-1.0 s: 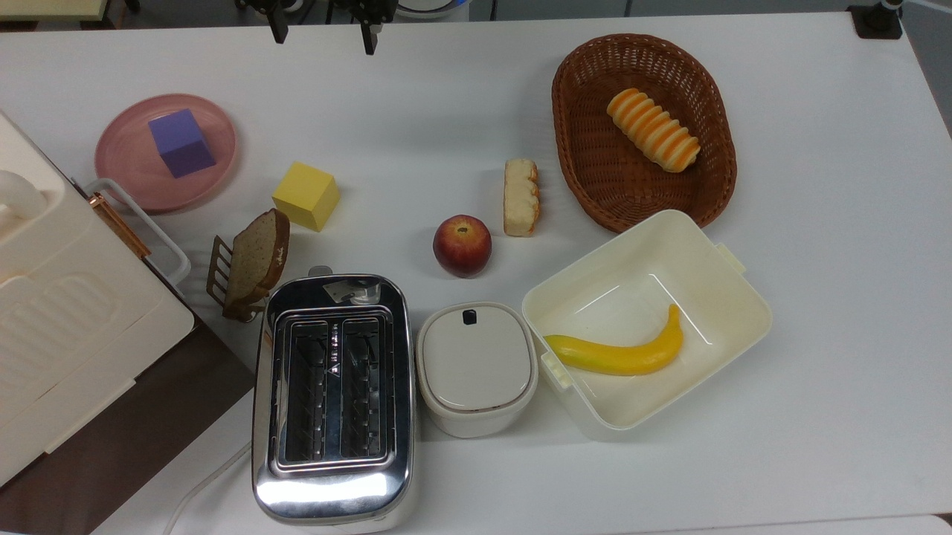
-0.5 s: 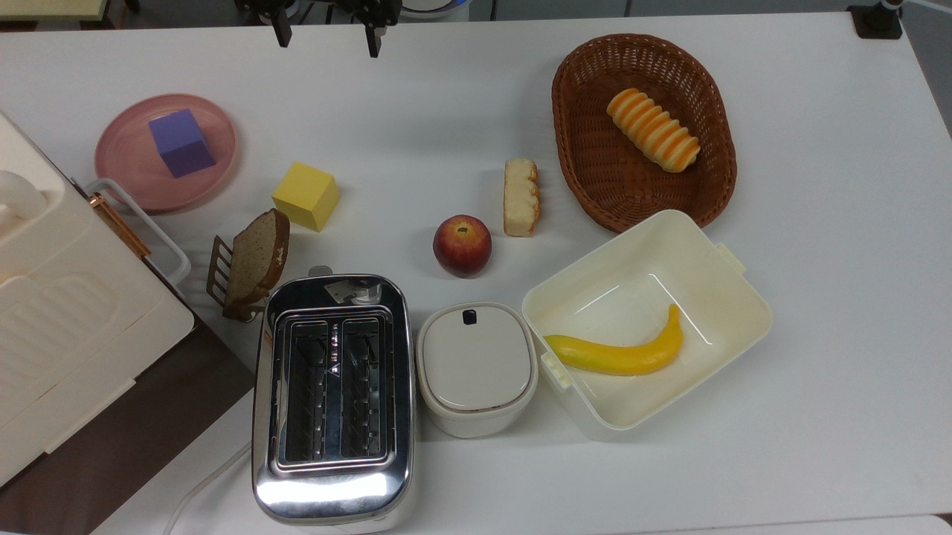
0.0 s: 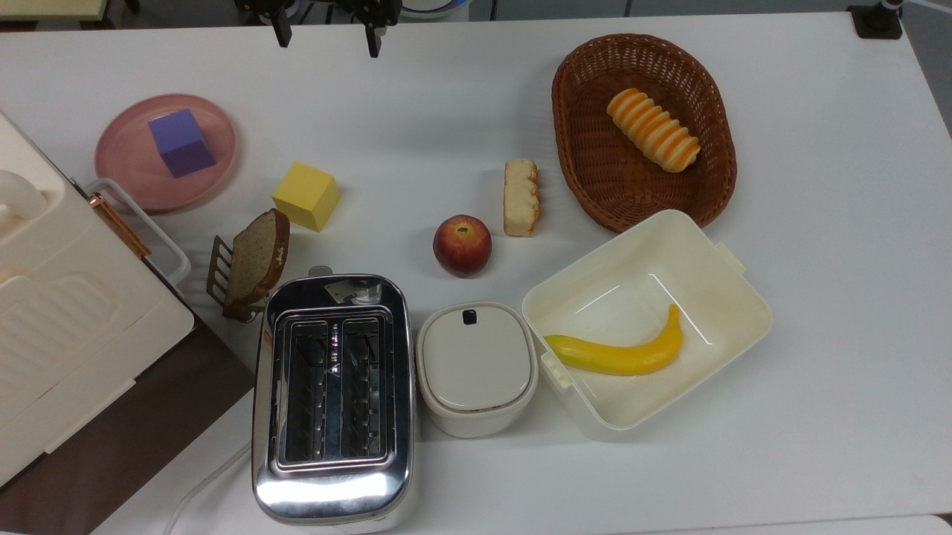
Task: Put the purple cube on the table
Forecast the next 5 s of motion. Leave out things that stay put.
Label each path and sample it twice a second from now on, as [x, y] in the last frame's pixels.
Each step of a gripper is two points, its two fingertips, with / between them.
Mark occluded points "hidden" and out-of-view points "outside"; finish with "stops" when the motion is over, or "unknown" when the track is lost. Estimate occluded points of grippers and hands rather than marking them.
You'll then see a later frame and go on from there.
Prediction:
gripper: [290, 41]/[372, 51] [247, 31]/[320, 51] [150, 28]/[202, 61] [163, 83]/[201, 121] [159, 107]/[184, 149] [157, 85]/[180, 129] [151, 80]/[172, 125] [154, 96]/[176, 141] [158, 108]/[183, 152] [161, 117]/[187, 158] [164, 129]/[181, 155]

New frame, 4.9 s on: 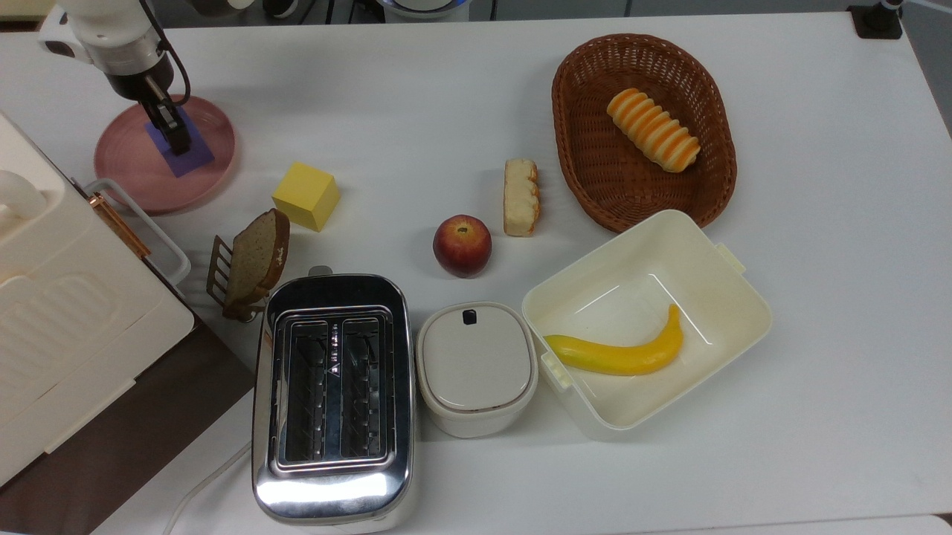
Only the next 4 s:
purple cube: [180, 141] [202, 132] [272, 126] [350, 135] [379, 188] [382, 198] stops
gripper: [164, 129]/[181, 155] [171, 130]/[189, 155] [269, 99]/[297, 118] [330, 117]/[363, 133] [323, 110]/[386, 138] [301, 91]/[371, 121] [347, 84]/[427, 101] [274, 42]/[358, 56] [289, 46]/[373, 59]

